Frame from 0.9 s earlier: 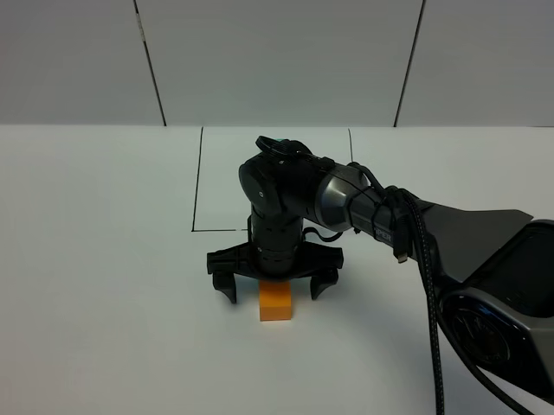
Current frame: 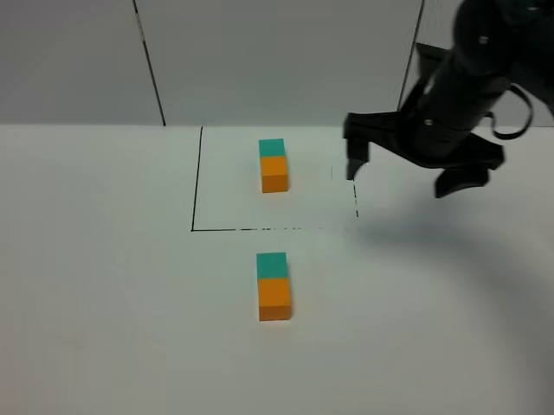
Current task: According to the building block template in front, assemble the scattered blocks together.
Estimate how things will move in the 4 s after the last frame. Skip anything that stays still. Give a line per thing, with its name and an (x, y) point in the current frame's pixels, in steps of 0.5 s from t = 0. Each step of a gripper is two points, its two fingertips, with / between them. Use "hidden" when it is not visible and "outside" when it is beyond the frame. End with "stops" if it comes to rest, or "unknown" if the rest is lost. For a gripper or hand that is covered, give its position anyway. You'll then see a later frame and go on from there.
black robot gripper: (350, 179)/(437, 196) (490, 273)/(550, 292) outside outside outside outside outside outside outside

